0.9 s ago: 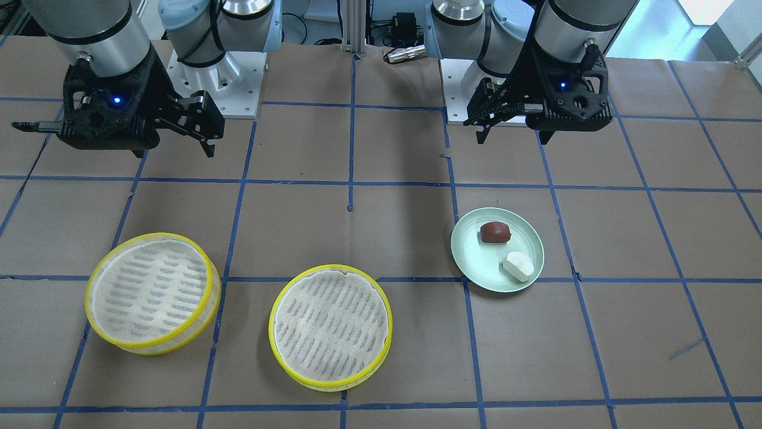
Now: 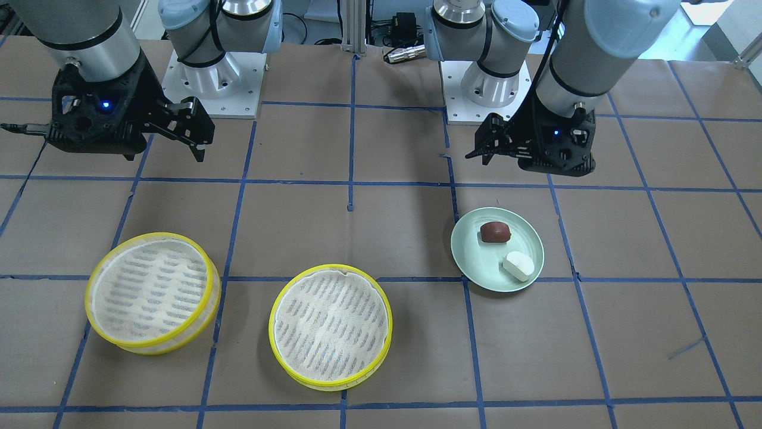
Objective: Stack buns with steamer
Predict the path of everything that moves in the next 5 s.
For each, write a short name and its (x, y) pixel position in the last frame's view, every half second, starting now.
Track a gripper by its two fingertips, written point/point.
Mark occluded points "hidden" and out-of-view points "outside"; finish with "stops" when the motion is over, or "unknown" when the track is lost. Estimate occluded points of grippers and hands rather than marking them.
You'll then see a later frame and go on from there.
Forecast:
yellow-rimmed steamer tray: (152, 293) (152, 293) (152, 293) (152, 293) (152, 293) (152, 293) (152, 293) (148, 295) (140, 297) (160, 301) (233, 306)
white bun: (518, 266) hidden hidden hidden (491, 269) (436, 277) (381, 285) (345, 300) (326, 322) (313, 336) hidden
robot's left gripper: (537, 167)/(486, 162) (536, 225)/(492, 220) (534, 249)/(499, 246) (527, 260)/(505, 257) (518, 262)/(515, 262) (458, 259)/(456, 260) (376, 274)/(374, 277) (365, 288)/(350, 306) (403, 271)/(375, 295) (485, 236)/(446, 248) (524, 237)/(484, 241)
robot's right gripper: (199, 158)/(136, 156) (180, 169)/(117, 165) (135, 193)/(74, 191) (111, 249)/(55, 245) (106, 277)/(57, 273) (115, 283)/(70, 279) (115, 284)/(78, 279) (103, 283)/(95, 283) (69, 290)/(64, 290) (109, 289)/(104, 289) (225, 285)/(221, 284)

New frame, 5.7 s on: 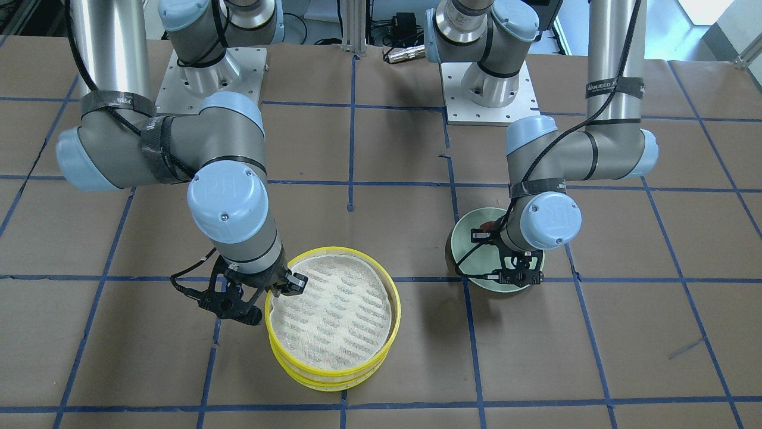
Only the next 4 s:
brown bun: (495, 232) (459, 247) (403, 264) (360, 269) (329, 265) (319, 263) stops
robot's left gripper: (503, 239)/(485, 240) (473, 252)/(463, 254) (407, 266)/(405, 269) (374, 292)/(373, 297) (386, 293)/(380, 319) (429, 270)/(400, 296) (508, 223)/(458, 231) (551, 180)/(490, 179) (537, 189)/(479, 183)
robot's right gripper: (277, 290)/(273, 288) (275, 290)/(271, 289) (279, 290)/(266, 285) (284, 298)/(249, 287) (267, 305)/(231, 293) (265, 308)/(226, 297) (230, 275)/(182, 265) (200, 166)/(142, 165) (205, 135)/(145, 135)

